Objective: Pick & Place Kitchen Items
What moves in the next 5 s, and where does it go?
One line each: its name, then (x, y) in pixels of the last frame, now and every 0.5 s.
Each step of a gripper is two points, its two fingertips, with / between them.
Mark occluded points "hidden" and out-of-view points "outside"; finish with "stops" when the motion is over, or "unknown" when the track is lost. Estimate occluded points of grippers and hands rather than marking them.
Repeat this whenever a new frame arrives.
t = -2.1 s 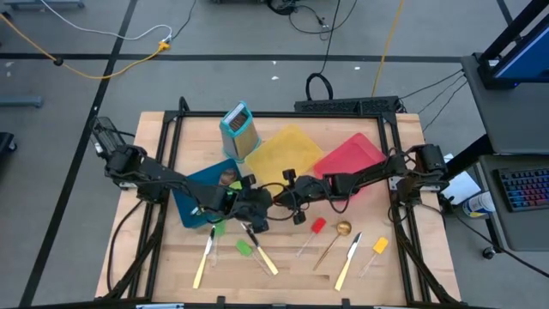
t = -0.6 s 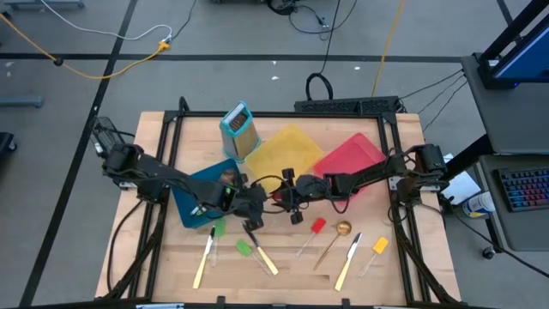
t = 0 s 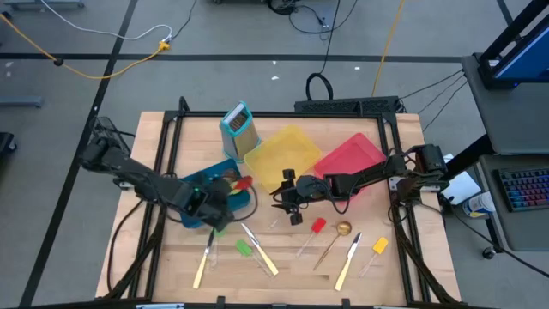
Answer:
red spoon: (232, 191) (214, 195) stops
gold metal spoon: (334, 243) (334, 243) (334, 243) (334, 243) (334, 243) (334, 243) (334, 243) (333, 242) (331, 239) (320, 229) (314, 213)
robot's left gripper: (224, 193)/(225, 195) (209, 198)/(211, 199) (211, 199)/(214, 203) (211, 194)/(216, 200) (212, 192)/(217, 198) (212, 193)/(218, 199) (214, 189)/(221, 194) (219, 187)/(225, 192) (221, 187)/(227, 191) (251, 190)/(256, 197) (261, 198)/(264, 207)
robot's right gripper: (271, 204)/(270, 194) (271, 205)/(270, 195) (271, 204)/(270, 195) (281, 218)/(279, 209) (305, 222)/(301, 213) (327, 243)/(322, 234) (331, 250)/(326, 241) (335, 247)/(330, 240) (334, 241)/(333, 240) (319, 228)/(319, 227) (310, 211)/(310, 211)

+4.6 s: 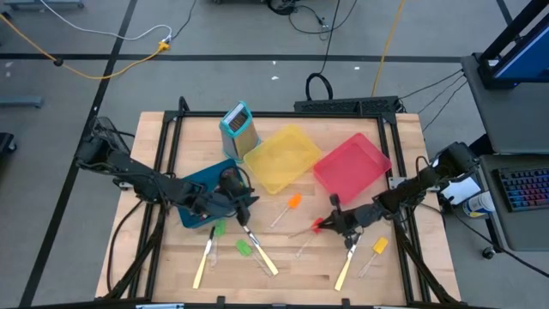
gold metal spoon: (317, 227) (313, 209) (309, 198) (307, 195) (304, 191) (303, 190) (301, 189) (296, 188) (276, 188) (237, 190) (214, 190)
robot's left gripper: (256, 190)/(260, 197) (265, 199)/(267, 208) (289, 195)/(291, 204) (296, 190)/(297, 199) (291, 188)/(292, 197) (290, 189)/(291, 195) (290, 191)/(291, 192) (285, 186)/(286, 187) (270, 189)/(270, 190) (229, 191)/(230, 192) (208, 190)/(208, 192)
robot's right gripper: (317, 226)/(317, 226) (309, 207)/(309, 207) (306, 202)/(306, 202) (304, 194)/(304, 193) (298, 193)/(298, 192) (296, 191)/(296, 190) (296, 191)/(295, 189) (296, 195)/(294, 187) (301, 213)/(298, 205) (309, 233)/(305, 225) (311, 239)/(308, 233)

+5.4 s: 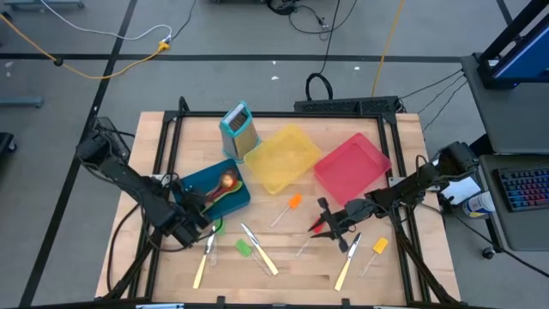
knife with gold handle: (205, 257) (205, 257) (205, 257) (205, 257) (205, 257) (205, 257) (205, 257) (203, 257) (205, 256) (225, 228) (245, 201)
robot's left gripper: (205, 194)/(206, 196) (207, 192)/(208, 193) (203, 190)/(207, 195) (206, 191)/(210, 197) (211, 205)/(216, 211) (203, 248)/(210, 252) (196, 274)/(204, 276) (192, 276)/(199, 279) (192, 272)/(195, 274) (200, 261)/(204, 262) (238, 214)/(241, 217)
robot's right gripper: (310, 237)/(308, 232) (310, 237)/(308, 232) (310, 237)/(308, 232) (309, 236)/(307, 231) (305, 228)/(304, 223) (302, 219)/(300, 215) (299, 207)/(298, 202) (299, 207)/(298, 202) (299, 207)/(298, 202) (299, 207)/(298, 203) (296, 198)/(295, 192)

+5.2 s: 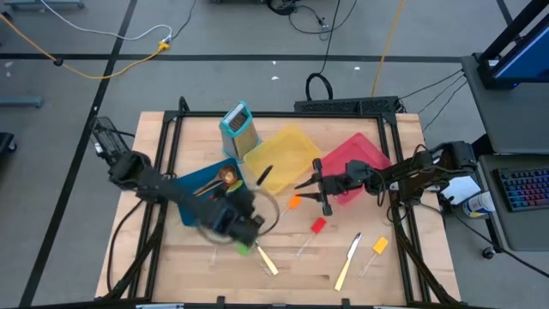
knife with gold handle: (253, 190) (268, 180) (280, 172) (282, 170) (287, 166) (295, 165) (328, 160) (342, 162) stops
robot's left gripper: (249, 194)/(252, 197) (278, 174)/(281, 178) (279, 174)/(281, 177) (278, 174)/(281, 177) (278, 174)/(281, 177) (278, 174)/(281, 178) (279, 174)/(281, 178) (274, 184)/(276, 189) (240, 178)/(243, 182) (231, 181)/(234, 185) (230, 187)/(233, 190)
robot's right gripper: (296, 194)/(294, 189) (292, 178)/(292, 174) (293, 168)/(293, 161) (288, 161)/(290, 152) (288, 156)/(288, 156) (294, 155)/(294, 155) (332, 148)/(332, 148) (345, 156)/(345, 156) (341, 158)/(341, 158) (342, 156)/(345, 155) (346, 149)/(352, 148)

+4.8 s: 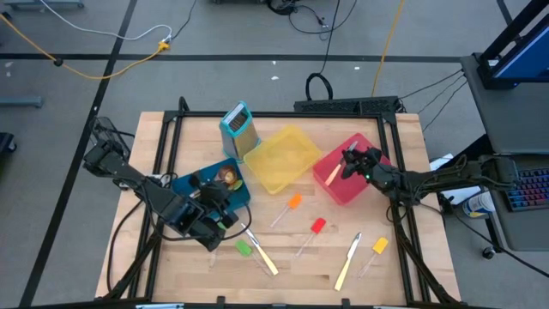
knife with gold handle: (260, 250) (260, 250) (260, 250) (260, 250) (260, 250) (260, 250) (260, 250) (260, 250) (260, 250) (261, 247) (268, 231)
robot's left gripper: (231, 185)/(234, 189) (230, 187)/(234, 190) (232, 188)/(235, 192) (238, 198)/(241, 202) (252, 229)/(253, 234) (267, 242)/(265, 247) (268, 246)/(266, 251) (269, 250)/(265, 258) (268, 253)/(263, 261) (267, 254)/(265, 257) (279, 230)/(278, 234)
robot's right gripper: (344, 151)/(349, 148) (350, 147)/(355, 147) (346, 151)/(350, 151) (339, 148)/(342, 146) (337, 147)/(340, 143) (337, 147)/(339, 143) (331, 154)/(334, 151) (329, 159)/(332, 156) stops

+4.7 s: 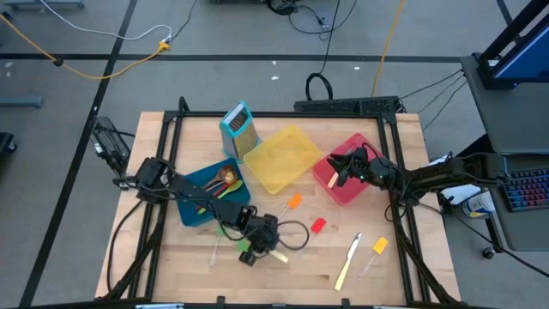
knife with gold handle: (262, 245) (271, 221) (278, 218) (284, 215) (292, 198) (298, 189) (299, 190) (299, 189) (300, 188) (306, 187) (325, 171)
robot's left gripper: (270, 248)/(269, 250) (282, 222)/(281, 226) (282, 218)/(281, 222) (293, 215)/(292, 217) (306, 195)/(306, 198) (307, 191)/(307, 194) (307, 189)/(307, 191) (307, 188)/(307, 191) (306, 185)/(306, 189) (298, 175)/(300, 185) (284, 169)/(288, 180)
robot's right gripper: (329, 160)/(332, 156) (329, 159)/(332, 156) (329, 159)/(332, 156) (323, 172)/(324, 166) (310, 194)/(311, 183) (310, 193)/(310, 184) (310, 192)/(310, 186) (310, 191)/(310, 187) (310, 188)/(310, 184) (313, 195)/(313, 190) (339, 175)/(342, 171)

